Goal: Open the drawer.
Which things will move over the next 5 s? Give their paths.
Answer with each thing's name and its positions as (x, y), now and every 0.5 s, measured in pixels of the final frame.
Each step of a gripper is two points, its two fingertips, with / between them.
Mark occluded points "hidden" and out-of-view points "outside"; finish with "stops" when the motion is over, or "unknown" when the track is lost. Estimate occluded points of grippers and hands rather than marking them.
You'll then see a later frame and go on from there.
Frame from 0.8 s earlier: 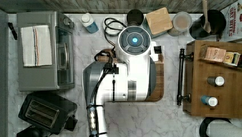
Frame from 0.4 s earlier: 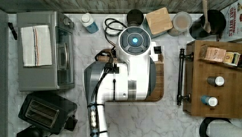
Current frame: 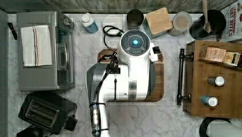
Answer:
wooden drawer with black handle: (210, 78) (210, 78) (210, 78) (210, 78) (210, 78) (210, 78) (210, 78) (210, 78) (210, 78) (207, 78) (200, 78)
gripper: (137, 72)/(120, 62) (144, 68)/(126, 65) (162, 74)/(144, 70) (176, 69)/(157, 69) (189, 70)/(170, 69) (191, 68)/(172, 67) (189, 68)/(172, 66) (185, 74)/(169, 72) (184, 75)/(168, 73) (180, 74)/(164, 72) (175, 73)/(160, 69)

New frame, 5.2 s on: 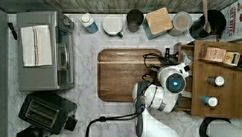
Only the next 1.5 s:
wooden drawer with black handle: (197, 78) (178, 77) (175, 77) (174, 77)
gripper: (169, 73)/(155, 67) (147, 72)/(132, 69) (145, 73)/(130, 70) (145, 73)/(130, 70)

